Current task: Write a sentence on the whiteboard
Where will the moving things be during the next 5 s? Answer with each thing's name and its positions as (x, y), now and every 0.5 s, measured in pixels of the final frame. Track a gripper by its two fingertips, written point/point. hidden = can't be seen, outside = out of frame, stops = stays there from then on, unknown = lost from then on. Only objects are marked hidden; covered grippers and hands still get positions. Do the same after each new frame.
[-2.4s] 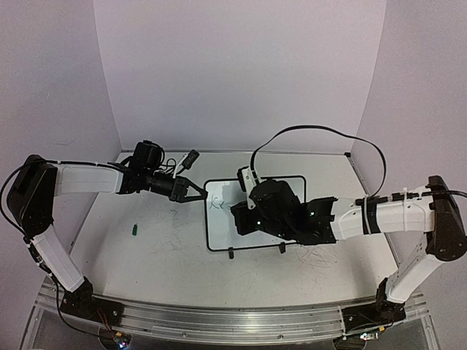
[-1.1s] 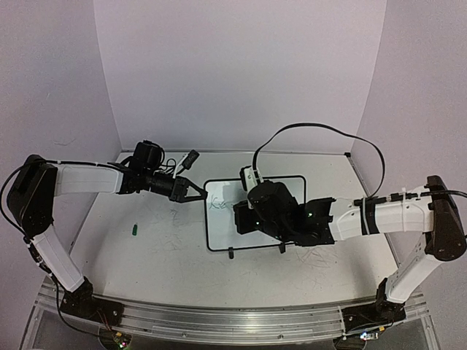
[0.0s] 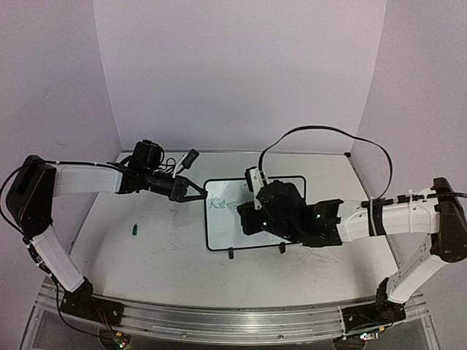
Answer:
white marker pen: (238, 207) (238, 207) (237, 206) (239, 205) (240, 204) (239, 205) (238, 207) (239, 208) (247, 204) stops
right gripper: (237, 209)/(239, 206) (237, 209)/(239, 206) (237, 208)/(240, 205) (239, 206)/(241, 203) (240, 205)/(242, 202) (239, 207)/(241, 204) (237, 209)/(240, 206) (239, 209)/(241, 206) (247, 206)/(249, 203) stops

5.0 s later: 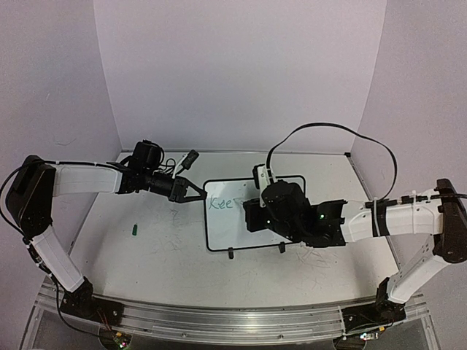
white marker pen: (244, 203) (244, 206) (245, 208) (245, 212) (246, 208) (246, 203) (246, 202) (248, 203) (248, 205) (251, 204) (268, 194)
right gripper: (244, 205)/(246, 202) (244, 207)/(247, 204) (244, 210)/(247, 207) (244, 214)/(247, 211) (245, 210)/(247, 207) (245, 205)/(247, 202) (246, 204)/(248, 201) (247, 205)/(250, 202) (247, 207)/(250, 204) (250, 207)/(252, 204) (268, 197)/(270, 194)

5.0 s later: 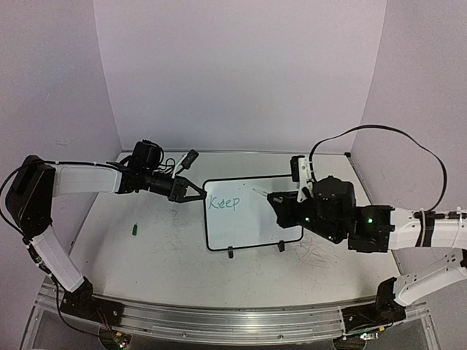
white marker pen: (268, 195) (266, 189) (267, 197) (267, 207) (260, 207) (258, 204) (257, 202) (257, 205) (258, 210) (258, 210) (257, 201)
right gripper: (268, 198)/(270, 194) (265, 192)/(268, 188) (267, 199)/(270, 196) (267, 209)/(269, 206) (260, 208)/(262, 205) (258, 206)/(260, 203) (257, 204)/(259, 201) (256, 207)/(259, 204) (257, 211)/(259, 208) (257, 211)/(259, 209) (257, 203)/(259, 200)

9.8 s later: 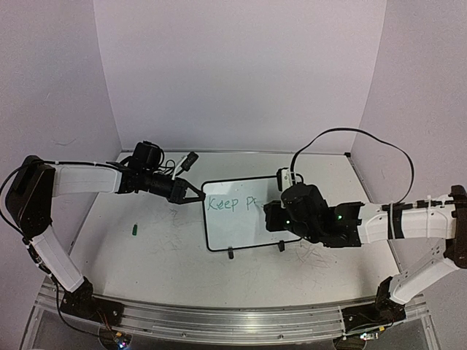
white marker pen: (264, 206) (268, 206) (268, 202) (268, 202) (274, 202) stops
right gripper: (264, 208)/(266, 205) (267, 208)/(269, 205) (267, 204)/(269, 201) (267, 204)/(270, 201) (274, 205)/(276, 201) stops

